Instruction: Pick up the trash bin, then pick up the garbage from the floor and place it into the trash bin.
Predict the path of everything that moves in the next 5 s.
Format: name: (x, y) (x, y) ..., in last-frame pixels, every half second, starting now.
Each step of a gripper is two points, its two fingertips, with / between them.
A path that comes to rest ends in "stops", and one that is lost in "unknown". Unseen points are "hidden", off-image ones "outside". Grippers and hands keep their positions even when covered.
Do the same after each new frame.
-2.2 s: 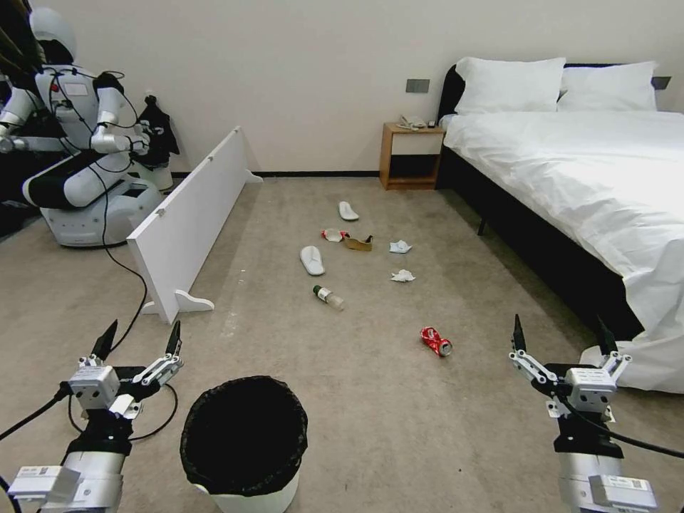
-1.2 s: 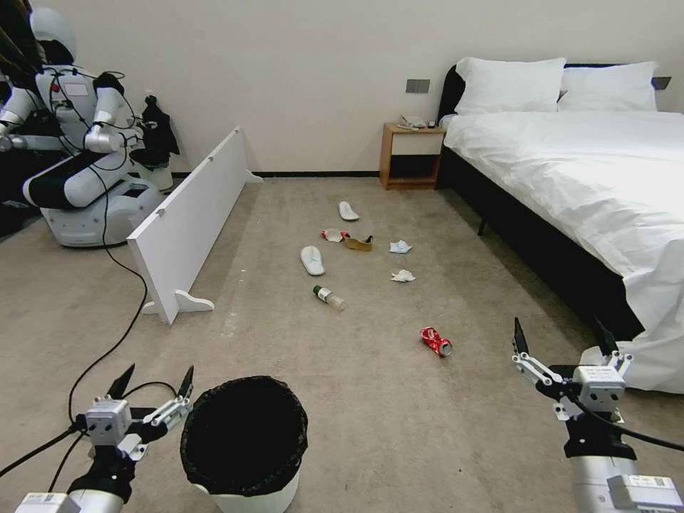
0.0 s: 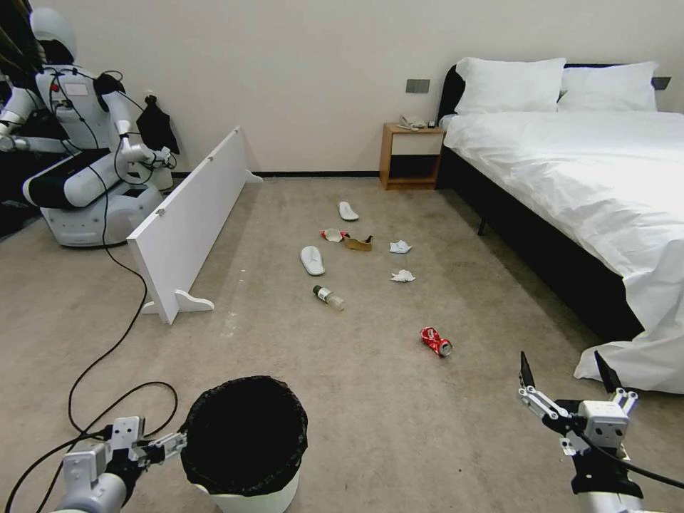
white trash bin with black liner: (245, 446) (245, 446) (245, 446) (247, 446) (250, 446) (250, 446) (223, 399) (215, 400) (219, 406) stops
crushed red soda can: (436, 342) (436, 342) (436, 342) (437, 342) (440, 343) (437, 342) (436, 342) (436, 342) (436, 344) (439, 354) (442, 364)
clear plastic bottle with green cap: (329, 297) (329, 297) (329, 297) (330, 298) (332, 299) (330, 297) (329, 297) (329, 297) (328, 300) (328, 306) (328, 314)
left gripper: (152, 421)/(196, 423) (177, 430)/(216, 435) (181, 434)/(216, 440) (196, 441)/(212, 446) (205, 442)/(212, 446) (204, 441)/(211, 445) (171, 391)/(177, 395) (154, 386)/(161, 390) (157, 392)/(165, 396) stops
right gripper: (523, 351)/(595, 351) (528, 351)/(604, 348) (528, 351)/(604, 347) (531, 347)/(611, 345) (534, 343)/(618, 343) (537, 342)/(620, 342) (524, 363)/(596, 361) (512, 386)/(579, 385) (505, 389)/(572, 386) stops

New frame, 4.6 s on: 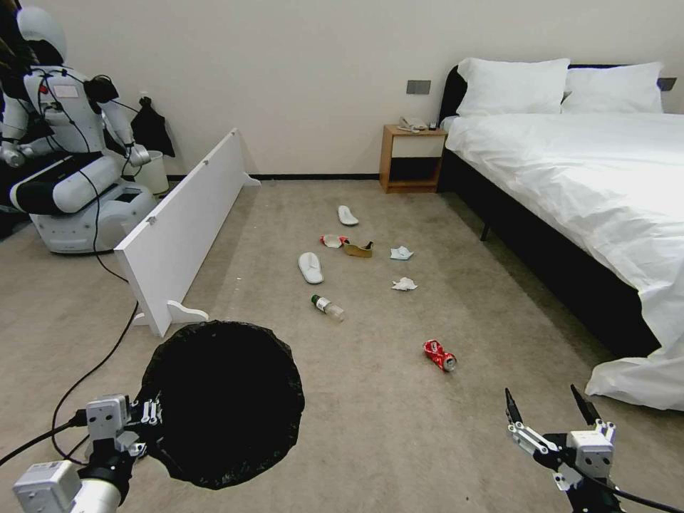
white trash bin with black liner: (222, 404) (222, 403) (222, 401) (221, 401) (222, 401) (222, 400) (222, 399) (220, 397) (218, 395) (201, 398) (185, 399)
crushed red soda can: (439, 356) (443, 367) (447, 378) (453, 393) (458, 409) (464, 424) (471, 445) (478, 463) (484, 480) stops
clear plastic bottle with green cap: (328, 308) (327, 316) (327, 324) (327, 334) (327, 345) (327, 356) (327, 369) (328, 380) (328, 391) stops
black drawstring bag: (150, 133) (147, 133) (144, 134) (140, 135) (136, 136) (132, 138) (128, 140) stops
left gripper: (160, 390)/(168, 394) (160, 389)/(168, 394) (160, 389)/(168, 393) (160, 388)/(168, 392) (160, 388)/(168, 392) (161, 387)/(169, 391) (161, 386)/(169, 390) (159, 385)/(167, 389) (157, 384)/(165, 388) (138, 386)/(145, 390) (119, 389)/(126, 393)
right gripper: (506, 388)/(571, 384) (506, 387)/(572, 383) (506, 386)/(572, 382) (504, 386)/(571, 382) (504, 386)/(571, 382) (506, 386)/(572, 381) (507, 386)/(572, 380) (503, 400)/(566, 395) (498, 417)/(558, 414) (473, 457)/(525, 453) (457, 480)/(502, 477)

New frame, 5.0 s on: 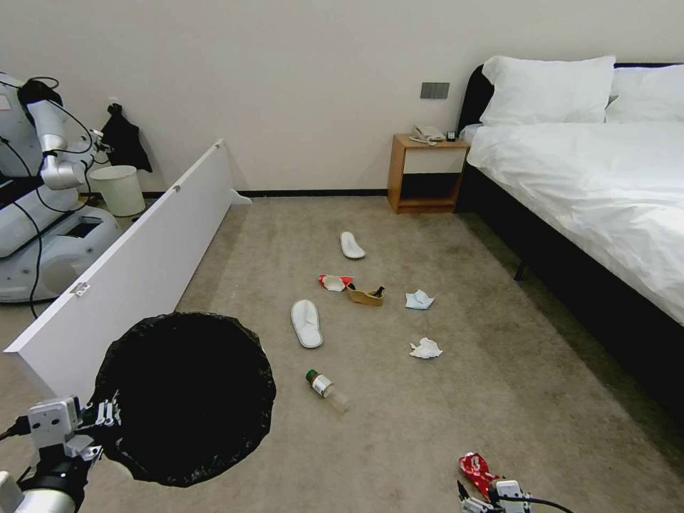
white trash bin with black liner: (185, 399) (182, 399) (179, 399) (178, 399) (178, 398) (178, 397) (193, 405) (213, 416) (221, 425) stops
crushed red soda can: (484, 480) (484, 480) (484, 480) (484, 480) (483, 479) (482, 479) (488, 441) (495, 389) (454, 326) (350, 282) (250, 292)
left gripper: (119, 389)/(126, 393) (115, 390)/(123, 394) (112, 390)/(119, 394) (110, 390)/(118, 394) (110, 389)/(118, 393) (110, 387)/(118, 392) (127, 392)/(135, 397) (151, 400)/(158, 404) (161, 411)/(168, 415) (158, 418)/(165, 422) (156, 418)/(164, 423)
right gripper: (457, 480)/(502, 477) (460, 477)/(501, 474) (463, 475)/(499, 473) (467, 477)/(496, 475) (474, 480)/(496, 476) (479, 482)/(496, 478) (485, 447)/(504, 441) (492, 399)/(516, 392) (452, 338)/(476, 326) (348, 294)/(373, 281) (249, 305)/(276, 291)

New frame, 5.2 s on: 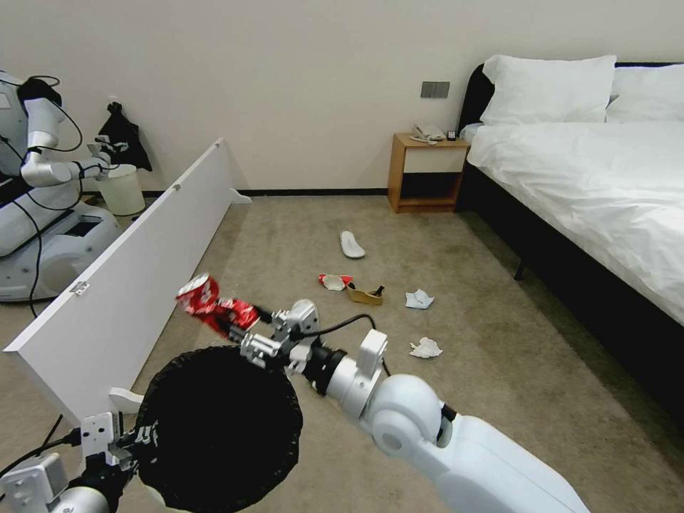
white trash bin with black liner: (218, 429) (219, 426) (220, 426) (219, 427) (206, 426) (191, 423) (186, 425) (186, 425) (187, 423) stops
crushed red soda can: (217, 307) (219, 356) (227, 428) (233, 461) (219, 460) (203, 456) (199, 459) (201, 459) (203, 456) stops
clear plastic bottle with green cap: (328, 391) (328, 391) (328, 391) (328, 391) (328, 391) (328, 392) (326, 396) (326, 408) (327, 419) (326, 425) (325, 437)
black drawstring bag: (123, 141) (123, 141) (123, 141) (123, 141) (123, 141) (122, 141) (120, 142) (118, 144) (115, 145) (112, 146) (109, 148)
left gripper: (157, 418)/(165, 422) (158, 414)/(165, 418) (160, 413)/(168, 417) (160, 415)/(167, 420) (145, 418)/(152, 422) (129, 418)/(137, 422) (123, 421)/(131, 426) (123, 421)/(130, 425) (124, 419)/(131, 423) stops
right gripper: (217, 321)/(244, 305) (221, 369)/(250, 350) (226, 403)/(261, 371) (239, 397)/(283, 357) (335, 325)/(376, 314) (448, 367)/(495, 363) (478, 385)/(530, 385) stops

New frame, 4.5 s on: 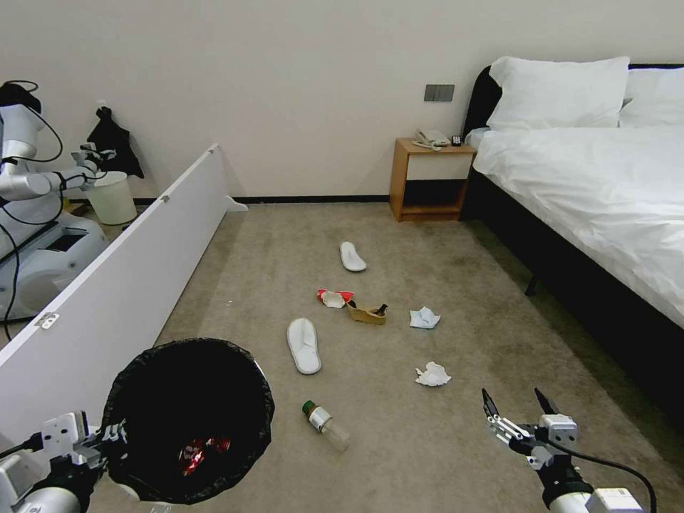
clear plastic bottle with green cap: (326, 425) (325, 437) (324, 448) (323, 458) stops
right gripper: (482, 388)/(534, 387) (482, 388)/(534, 386) (481, 387)/(534, 386) (468, 396)/(518, 391) (437, 419)/(481, 406) (403, 446)/(442, 429) (371, 456)/(405, 439) (339, 454)/(369, 439) (323, 461)/(350, 444) (318, 468)/(342, 451) (318, 473)/(341, 457)

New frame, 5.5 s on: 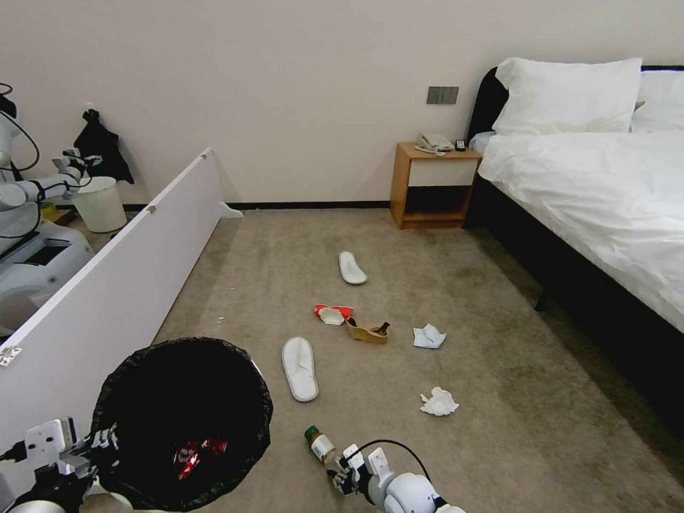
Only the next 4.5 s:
white trash bin with black liner: (182, 424) (184, 425) (203, 439) (206, 436) (197, 429) (193, 419) (195, 421) stops
crushed red soda can: (200, 455) (201, 456) (217, 479) (221, 474) (214, 457) (210, 447) (213, 445) (216, 443) (217, 441) (218, 437)
clear plastic bottle with green cap: (328, 457) (332, 427) (341, 323) (265, 263) (125, 271) (124, 325) (158, 386) (192, 447) (197, 458) (198, 454)
left gripper: (115, 422)/(123, 426) (118, 422)/(125, 426) (140, 438)/(147, 442) (142, 433)/(150, 438) (133, 420)/(141, 424) (128, 412)/(135, 416) (130, 414)/(138, 418) stops
right gripper: (326, 470)/(342, 457) (330, 441)/(348, 431) (331, 337)/(357, 328) (245, 285)/(278, 279) (107, 311)/(161, 294) (106, 354)/(157, 329) (123, 364)/(164, 328) (141, 375)/(171, 326) (153, 376)/(176, 317) (290, 289)/(322, 265)

